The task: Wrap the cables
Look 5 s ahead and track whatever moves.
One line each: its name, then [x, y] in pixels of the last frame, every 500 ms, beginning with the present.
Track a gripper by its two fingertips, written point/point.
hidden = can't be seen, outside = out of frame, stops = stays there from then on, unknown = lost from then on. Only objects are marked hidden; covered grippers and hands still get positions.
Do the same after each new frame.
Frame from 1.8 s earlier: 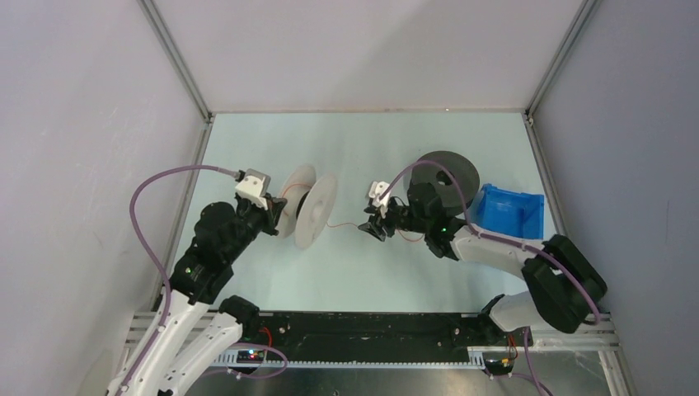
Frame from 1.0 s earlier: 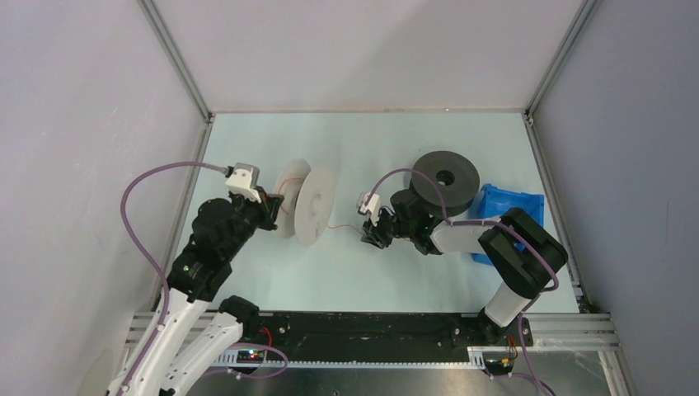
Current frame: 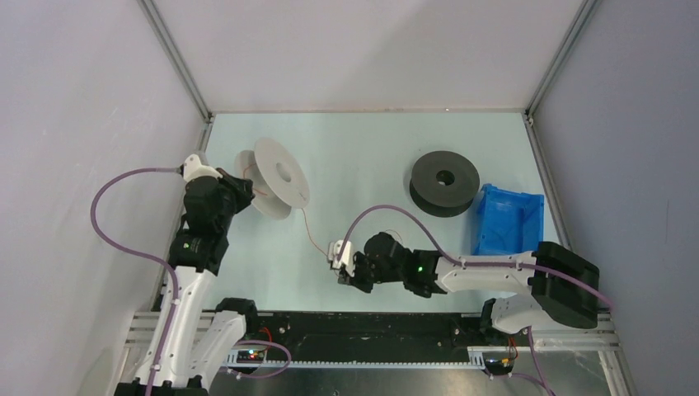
white spool: [272, 178] [273, 178] [309, 198] [324, 215] [331, 225] [332, 230] [327, 224] [320, 214] [315, 208] [309, 197] [296, 182]
thin red cable: [308, 225] [306, 225] [326, 222] [345, 214] [351, 220] [351, 225] [344, 225] [336, 220] [331, 214] [324, 207] [314, 200]
robot's left gripper: [249, 180]/[249, 180] [251, 178]/[251, 178] [290, 189]/[290, 189] [310, 205]/[310, 205] [315, 220]/[315, 220] [317, 212]/[317, 212] [307, 204]/[307, 204] [299, 196]/[299, 196] [293, 192]/[293, 192] [287, 186]/[287, 186] [261, 177]/[261, 177]
robot's right gripper: [339, 280]/[339, 280] [334, 280]/[334, 280] [319, 221]/[319, 221] [336, 195]/[336, 195] [363, 196]/[363, 195] [367, 213]/[368, 212] [361, 228]/[363, 223] [354, 240]/[357, 233] [356, 247]/[359, 239] [355, 256]/[356, 253] [353, 258]/[353, 258]

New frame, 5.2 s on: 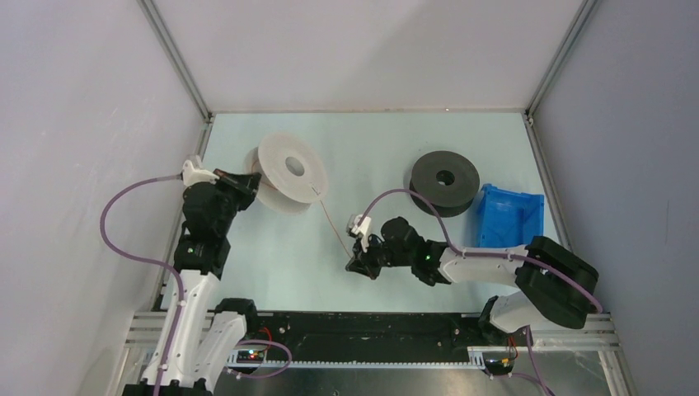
white spool: [287, 173] [287, 174] [298, 189] [306, 199] [311, 201] [316, 203] [321, 205] [326, 207] [330, 205] [331, 196] [331, 189]
thin red cable: [308, 197] [309, 198] [310, 205] [312, 209] [316, 210] [320, 210] [325, 211] [329, 212] [331, 207] [332, 199] [332, 192]
robot's left gripper: [257, 174]/[257, 174] [257, 174]/[257, 174] [269, 175]/[269, 175] [288, 190]/[288, 190] [310, 210]/[310, 210] [319, 222]/[319, 222] [317, 215]/[317, 215] [309, 202]/[309, 202] [303, 184]/[303, 184] [300, 177]/[300, 177] [297, 175]/[297, 175]
robot's right gripper: [346, 267]/[346, 267] [351, 276]/[351, 276] [336, 254]/[336, 254] [319, 236]/[319, 236] [339, 209]/[339, 209] [363, 207]/[364, 206] [373, 230]/[375, 226] [372, 243]/[376, 234] [372, 244]/[375, 235] [362, 245]/[366, 231] [355, 236]/[361, 221]

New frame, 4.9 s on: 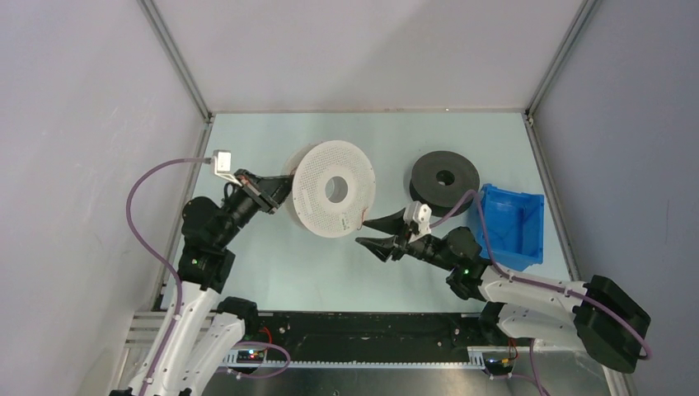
white spool: [331, 189] [329, 187] [327, 186] [323, 189] stops
thin red cable: [332, 193] [330, 190] [327, 190] [320, 196] [315, 195] [312, 193] [310, 192] [308, 193] [312, 193] [320, 194] [322, 194]
robot's left gripper: [297, 175]/[297, 175] [296, 174]/[296, 174] [291, 174]/[291, 174] [292, 182]/[292, 182] [294, 185]/[294, 185] [290, 190]/[290, 190] stops
robot's right gripper: [356, 237]/[362, 222] [356, 228]/[359, 221] [351, 229]/[351, 229] [323, 226]/[323, 226] [309, 224]/[309, 224] [304, 211]/[304, 211] [302, 209]/[302, 209] [301, 214]/[304, 210] [305, 225]/[310, 215] [333, 214]/[337, 204] [377, 202]/[385, 193]

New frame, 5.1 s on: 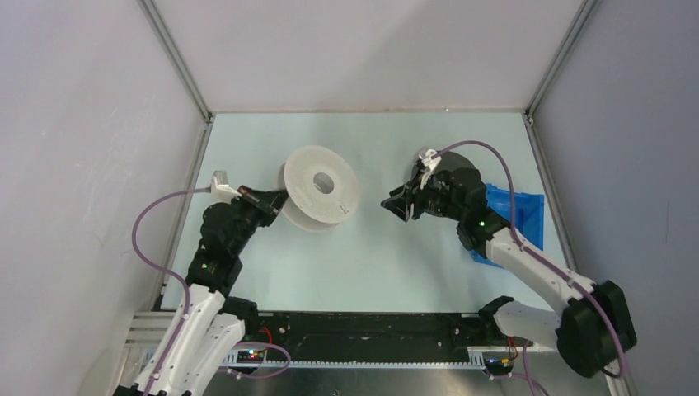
white spool: [319, 189] [326, 189] [328, 188] [335, 195] [333, 203] [331, 209] [326, 208] [321, 208] [318, 208] [318, 206] [317, 198]
thin red cable: [322, 195] [329, 195] [332, 194] [340, 197] [340, 202] [339, 205] [330, 204] [321, 204] [317, 205] [315, 204] [312, 200]
robot's left gripper: [288, 190]/[288, 190] [294, 190]/[294, 190] [295, 188]/[295, 188] [307, 190]/[307, 190] [310, 189]/[310, 189] [317, 195]/[317, 195] [309, 195]/[309, 195] [307, 194]/[307, 194] [305, 193]/[305, 193] [303, 192]/[303, 192] [299, 186]/[299, 186]
robot's right gripper: [381, 203]/[388, 194] [365, 213]/[368, 204] [364, 210]/[364, 210] [380, 198]/[380, 198] [383, 203]/[383, 203] [373, 197]/[373, 197] [338, 193]/[338, 193] [326, 180]/[326, 181] [318, 188]/[319, 190] [313, 192]/[314, 194] [306, 197]/[309, 198]

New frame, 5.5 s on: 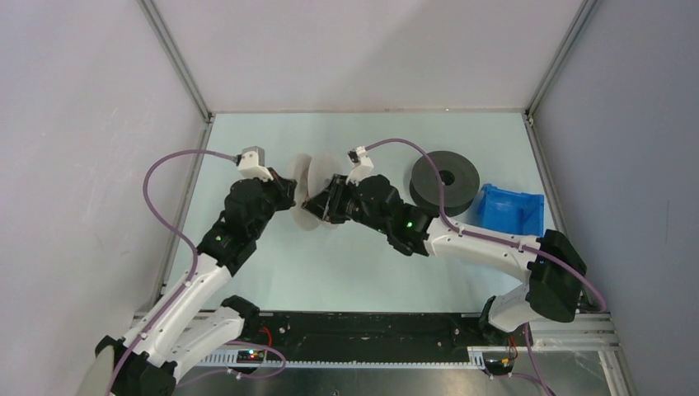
white spool: [316, 191] [313, 179] [313, 171] [318, 172] [322, 176] [320, 174] [316, 172] [314, 172] [311, 171] [305, 170] [298, 168]
thin red cable: [309, 197] [310, 190] [312, 185] [319, 187] [321, 190] [316, 187] [309, 183] [306, 181] stops
robot's left gripper: [295, 180]/[295, 180] [287, 174]/[287, 174] [284, 169]/[284, 169] [287, 172]/[287, 172] [291, 176]/[291, 176] [286, 175]/[286, 175] [283, 173]/[283, 173] [282, 173]/[282, 173] [282, 176]/[282, 176] [273, 175]/[273, 175] [267, 179]/[267, 179]
robot's right gripper: [305, 203]/[309, 203] [303, 216]/[312, 215] [317, 216]/[326, 214] [343, 213]/[352, 212] [368, 217]/[376, 214] [345, 224]/[353, 217] [320, 202]/[330, 194] [296, 193]/[307, 186] [298, 190]/[298, 190] [307, 192]/[307, 192] [320, 187]/[320, 187]

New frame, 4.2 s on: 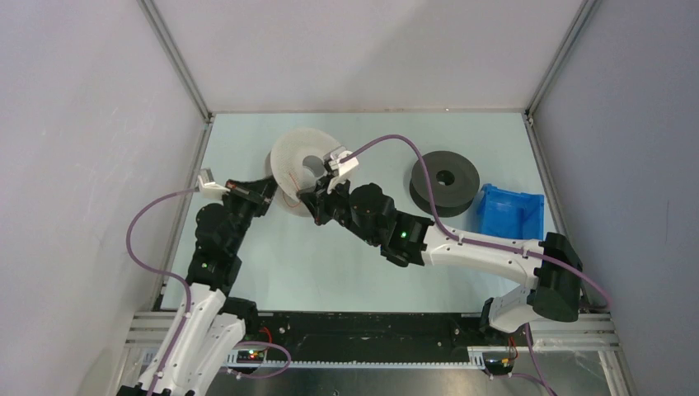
white spool: [309, 171] [300, 170] [295, 167] [290, 166] [289, 162] [296, 162] [308, 169] [317, 175] stops
thin red cable: [303, 180] [303, 182] [300, 181] [298, 180] [300, 181] [303, 182] [313, 182] [320, 185] stops
robot's left gripper: [278, 175]/[278, 175] [269, 178]/[269, 178] [265, 179]/[265, 179] [260, 178]/[260, 178] [256, 170]/[256, 170] [267, 174]/[267, 174] [279, 178]/[279, 178] [288, 182]/[288, 182] stops
robot's right gripper: [300, 192]/[300, 192] [316, 189]/[316, 189] [320, 186]/[320, 186] [321, 189]/[321, 189] [328, 197]/[328, 197] [333, 190]/[333, 190] [341, 185]/[341, 185] [343, 184]/[343, 184] [343, 183]/[344, 182] [348, 184]/[350, 184] [354, 183]/[356, 183]

